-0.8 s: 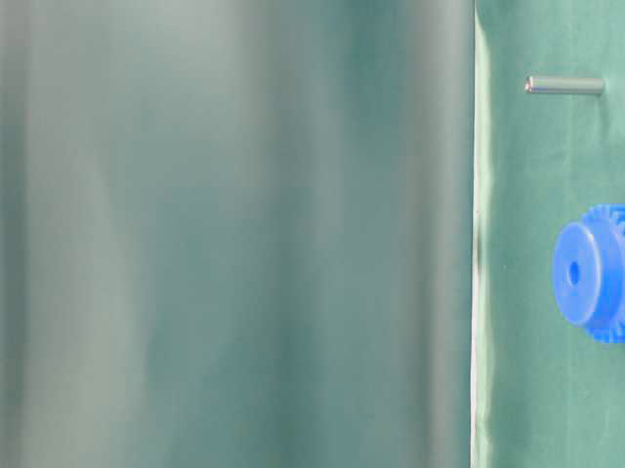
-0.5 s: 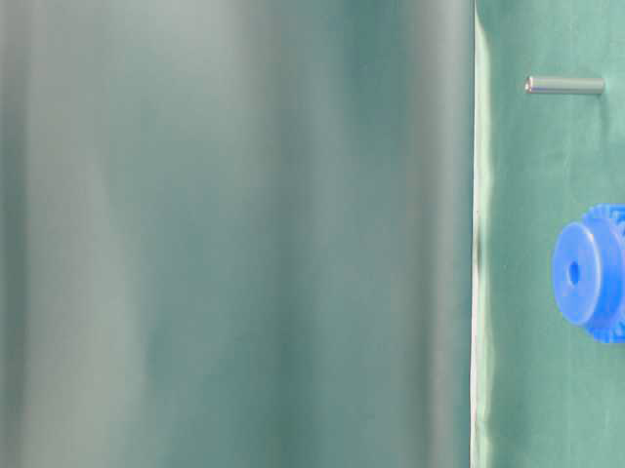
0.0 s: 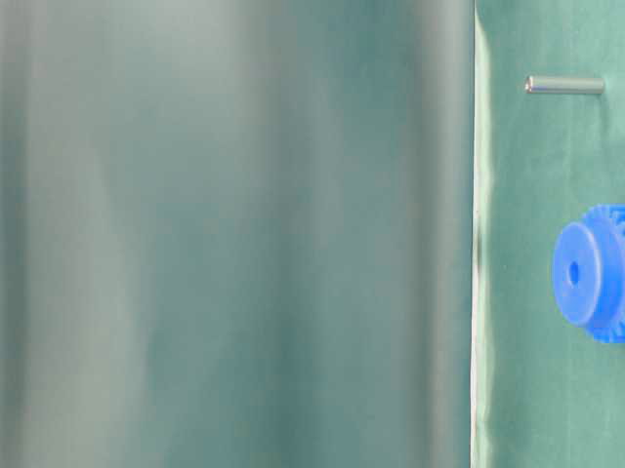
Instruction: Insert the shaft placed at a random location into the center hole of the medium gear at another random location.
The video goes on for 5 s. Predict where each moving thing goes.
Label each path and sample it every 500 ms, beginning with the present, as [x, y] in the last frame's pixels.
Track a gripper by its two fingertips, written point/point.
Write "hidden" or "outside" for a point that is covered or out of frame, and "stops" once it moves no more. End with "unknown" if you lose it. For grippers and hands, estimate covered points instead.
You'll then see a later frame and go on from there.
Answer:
metal shaft: [564, 85] [564, 85] [564, 85] [566, 85] [566, 84] [488, 82] [462, 84] [473, 140] [479, 197] [483, 250] [493, 273]
black robot gripper: outside [457, 55]/[435, 58] [533, 90]/[502, 87] [540, 97]/[526, 95] [536, 97]/[528, 96] [458, 95]/[451, 93] [431, 97]/[424, 95] [441, 154]/[434, 152] [446, 212]/[439, 210] [447, 265]/[441, 262] [457, 289]/[450, 285]

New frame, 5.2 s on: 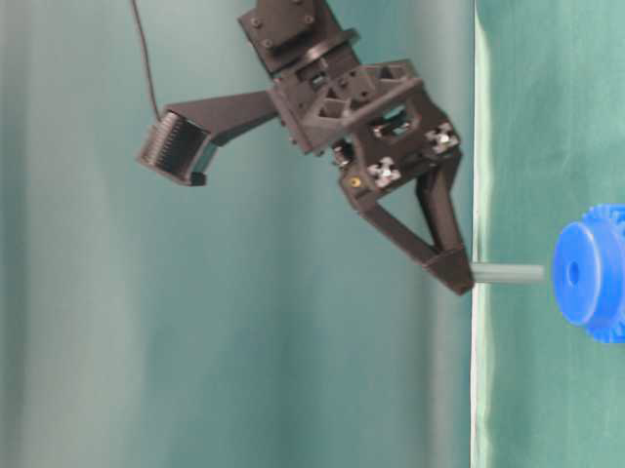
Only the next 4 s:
metal shaft: [500, 273] [546, 274] [571, 274] [597, 273] stops
black robot gripper: [465, 289]/[458, 285] [511, 291]/[504, 287] [537, 290]/[529, 286] [564, 290]/[555, 286] [563, 291]/[551, 285] [535, 296]/[505, 281] [409, 267]/[401, 257] [400, 181]/[383, 179] [361, 37]/[349, 59]

